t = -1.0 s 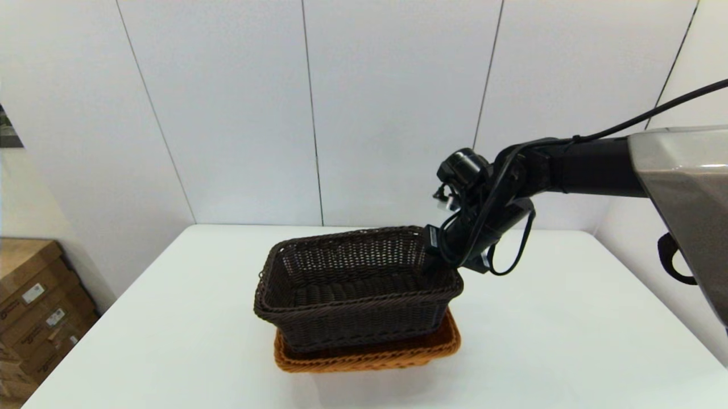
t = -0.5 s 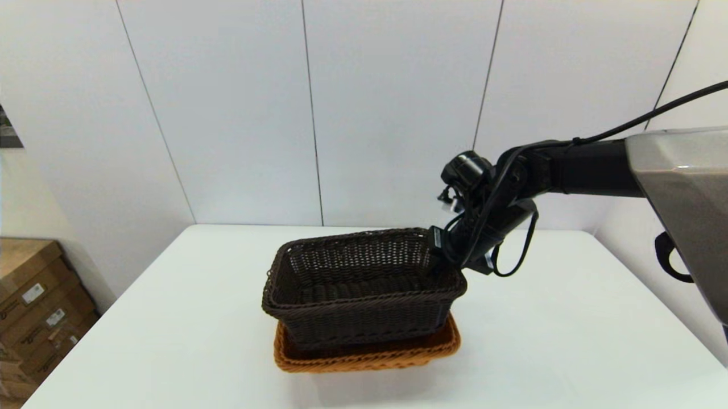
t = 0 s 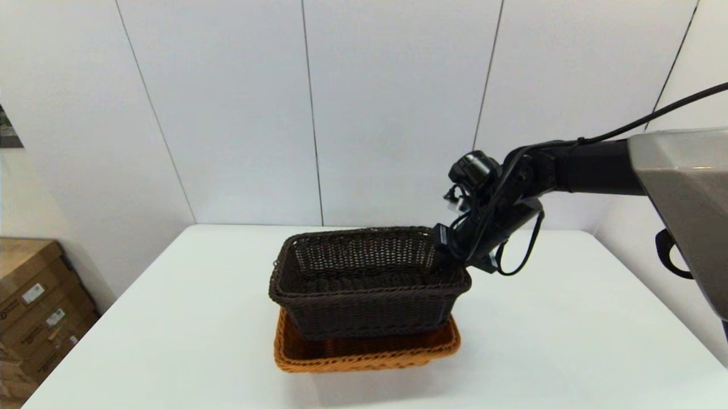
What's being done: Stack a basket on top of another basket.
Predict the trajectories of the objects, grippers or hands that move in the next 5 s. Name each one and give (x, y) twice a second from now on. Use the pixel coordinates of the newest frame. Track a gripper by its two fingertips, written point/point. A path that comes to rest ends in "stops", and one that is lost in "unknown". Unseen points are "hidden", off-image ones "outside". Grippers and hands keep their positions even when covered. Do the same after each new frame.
dark brown wicker basket: (370, 283) (369, 282) (368, 282) (366, 287) (367, 290) (364, 295) stops
robot's right gripper: (433, 276)/(439, 279) (433, 275)/(439, 278) (433, 277)/(439, 279) (431, 282)/(437, 284) (432, 284)/(437, 286) (428, 288)/(433, 290) (427, 290)/(433, 292) (428, 290)/(434, 292) (417, 284)/(446, 295) (438, 246)/(475, 261) (533, 232)/(583, 245)

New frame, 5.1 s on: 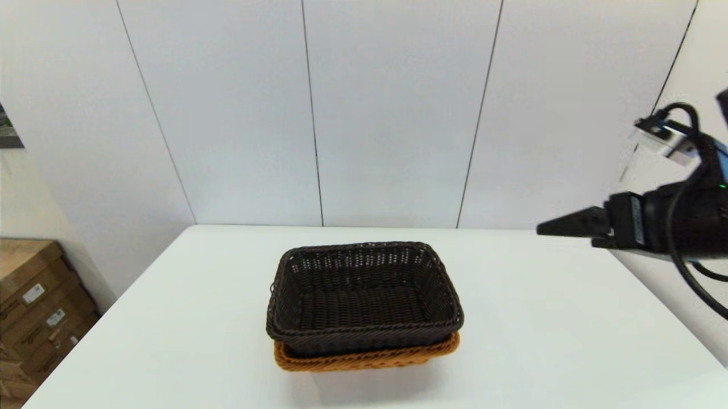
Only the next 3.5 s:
robot's right gripper: (552, 244)/(604, 254) (690, 361)/outside outside outside outside outside stops

